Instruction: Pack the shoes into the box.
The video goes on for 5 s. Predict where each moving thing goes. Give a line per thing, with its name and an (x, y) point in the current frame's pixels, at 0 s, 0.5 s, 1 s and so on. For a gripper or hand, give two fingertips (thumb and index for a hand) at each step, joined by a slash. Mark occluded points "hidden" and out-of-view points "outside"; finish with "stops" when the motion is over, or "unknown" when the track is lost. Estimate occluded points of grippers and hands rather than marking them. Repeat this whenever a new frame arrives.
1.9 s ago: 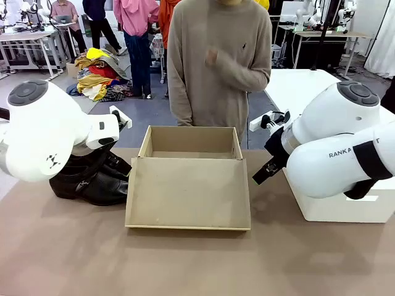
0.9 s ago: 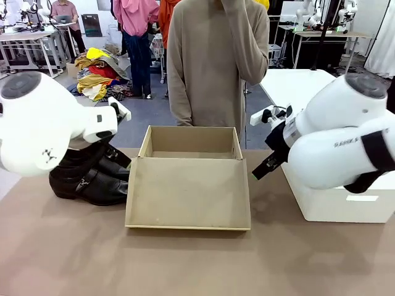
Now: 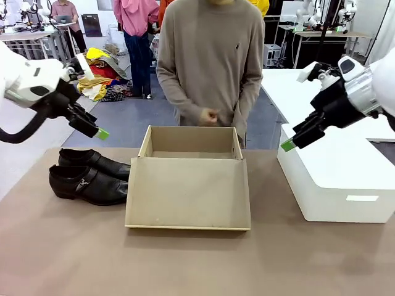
white tissue paper sheet: (337, 165) (337, 165) (337, 165) (337, 165) (337, 165) (336, 164) (329, 132) (305, 102) (258, 81) (220, 75) (204, 121)
hand on the left: (219, 111)/(216, 116) (232, 84)/(234, 90) (234, 87)/(234, 92) (236, 96)/(236, 103) (240, 101)/(238, 109) (244, 101)/(242, 108) (260, 70)/(268, 81) (260, 56)/(272, 68) (218, 43)/(224, 48) (182, 24)/(188, 25) (179, 64)/(184, 68)
hand on the right: outside (250, 144)/(259, 149) (309, 95)/(316, 100) (326, 125)/(334, 125) (306, 145)/(314, 147) (295, 147)/(300, 150) (293, 99)/(297, 101) (288, 49)/(294, 51) (267, 93)/(266, 109) (253, 105)/(252, 119) (225, 125)/(232, 138)
robot's left gripper: (106, 136)/(96, 121) (91, 141)/(86, 123) (77, 141)/(74, 123) (79, 142)/(76, 124) (79, 142)/(76, 124) (69, 136)/(72, 115) (59, 122)/(70, 103) (67, 121)/(78, 105) (71, 126)/(82, 110) (70, 125)/(81, 109) (72, 130)/(82, 116)
robot's right gripper: (295, 132)/(284, 147) (299, 127)/(293, 140) (304, 127)/(300, 139) stops

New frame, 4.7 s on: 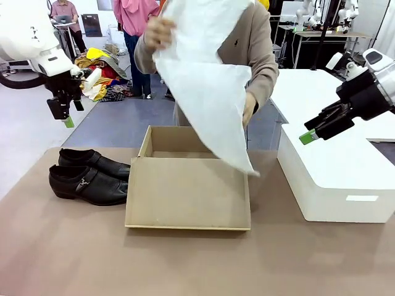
white tissue paper sheet: (209, 80) (201, 149) (202, 163) (203, 165) (200, 167) (191, 178) (188, 181) (189, 176) (189, 174) (189, 172) (189, 164)
hand on the left: (171, 25)/(176, 25) (185, 91)/(189, 97) (175, 108)/(179, 119) (171, 120)/(168, 134) (170, 138)/(159, 156) (170, 167)/(159, 182) (186, 156)/(190, 166) (148, 172)/(144, 181) (162, 152)/(157, 160) (182, 133)/(177, 141) (175, 153)/(171, 160)
hand on the right: (243, 113)/(243, 126) (214, 133)/(225, 147) (222, 121)/(224, 129) (222, 126)/(225, 130) (222, 119)/(223, 125) (222, 109)/(224, 118) (212, 129)/(228, 142) (226, 125)/(236, 129) (216, 125)/(221, 133) (201, 128)/(203, 142) (191, 139)/(199, 155)
robot's left gripper: (70, 126)/(81, 111) (73, 133)/(83, 119) (73, 143)/(84, 130) (77, 151)/(87, 139) (77, 154)/(87, 143) (78, 158)/(87, 147) (79, 161)/(88, 150) (79, 163)/(87, 154) (82, 162)/(85, 159) stops

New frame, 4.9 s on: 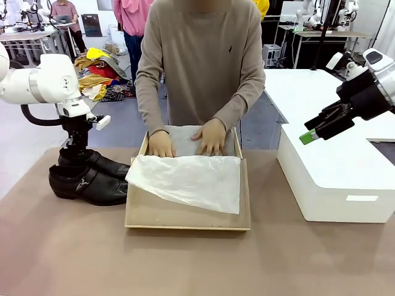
black leather shoe: (95, 165) (94, 165) (92, 164) (89, 159) (85, 152) (81, 146) (75, 136) (72, 126) (71, 116) (71, 107) (77, 107)
white tissue paper sheet: (188, 167) (191, 154) (191, 155) (191, 166) (191, 171) stops
hand on the left: (175, 154)/(171, 161) (177, 150)/(173, 157) (139, 168)/(128, 176) (148, 186)/(136, 200) (161, 170)/(155, 182) (174, 116)/(172, 124) (183, 117)/(179, 123) outside outside outside outside
hand on the right: (191, 138)/(199, 155) (191, 142)/(198, 155) (196, 156)/(202, 169) (197, 162)/(206, 186) (203, 169)/(213, 185) (210, 145)/(217, 149) (240, 130)/(245, 133) outside outside outside outside
robot's left gripper: (83, 161)/(83, 160) (82, 161)/(82, 160) (80, 160)/(81, 160) (76, 156)/(77, 155) (72, 148)/(73, 148) (67, 142)/(67, 141) (60, 132)/(61, 131) (57, 120)/(57, 120) (52, 108)/(52, 108) (57, 102)/(57, 101) (58, 104)/(58, 103)

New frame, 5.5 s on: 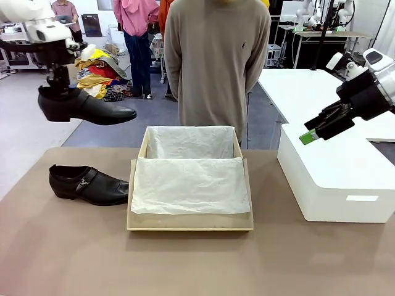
black leather shoe: (84, 107) (110, 103) (137, 99) (148, 109) (151, 112) (158, 115) (171, 120) (183, 125) (187, 130) (187, 136) (189, 141)
robot's left gripper: (67, 102)/(68, 102) (93, 93)/(93, 93) (120, 96)/(120, 96) (132, 105)/(132, 105) (133, 107)/(133, 106) (140, 109)/(140, 109) (161, 113)/(161, 112) (170, 119)/(170, 118) (170, 125)/(170, 125) (170, 130)/(170, 129) (173, 135)/(173, 135)

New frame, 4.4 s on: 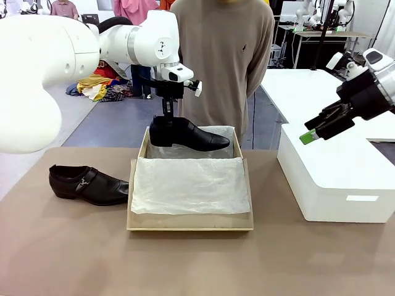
black leather shoe: (186, 134) (189, 140) (189, 146) (189, 148) (185, 155) (185, 157) (185, 157) (185, 157) (185, 157) (185, 154) (187, 150)
hand on the left: outside outside outside outside outside outside outside (189, 117)/(187, 123) (192, 119)/(189, 124) (185, 124)/(182, 130) (171, 129)/(169, 141)
hand on the right: outside outside outside outside outside outside outside (238, 131)/(241, 135) (204, 128)/(207, 133) (188, 129)/(191, 134) (185, 131)/(185, 138)
robot's left gripper: (170, 129)/(170, 128) (172, 134)/(172, 133) (173, 141)/(173, 140) (173, 143)/(173, 143) (171, 144)/(172, 141) (167, 136)/(167, 127) (156, 125)/(156, 114) (159, 128)/(160, 117) (159, 127)/(160, 116) (143, 122)/(146, 110) (114, 122)/(120, 109)

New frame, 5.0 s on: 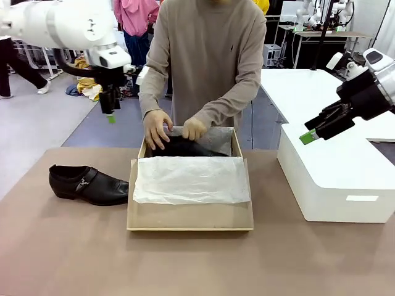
black leather shoe: (187, 150) (194, 136) (191, 146) (190, 148) stops
white tissue paper sheet: (191, 165) (191, 165) (191, 165) (191, 165) (191, 165) (191, 157) (191, 154) (192, 164) (190, 166) stops
hand on the left: (171, 129)/(169, 141) (176, 123)/(180, 146) (175, 135)/(179, 146) (159, 124)/(156, 137) (144, 113)/(133, 128) (154, 103)/(146, 113) (160, 104)/(154, 109) (157, 139)/(152, 144) (167, 136)/(165, 148) (176, 133)/(177, 152) (177, 134)/(177, 152)
hand on the right: (185, 131)/(185, 138) (188, 115)/(189, 119) (209, 137)/(204, 151) (214, 125)/(217, 134) (220, 113)/(229, 117) (222, 117)/(231, 121) (224, 123)/(232, 126) (221, 135)/(229, 133) (214, 136)/(218, 141) (208, 138)/(206, 149) (205, 138)/(202, 150)
robot's left gripper: (114, 122)/(120, 109) (87, 128)/(98, 114) (83, 130)/(94, 116) (84, 130)/(95, 116) (84, 130)/(95, 116) (84, 130)/(95, 116) (73, 135)/(85, 121) (64, 154)/(75, 138) (66, 160)/(76, 144) stops

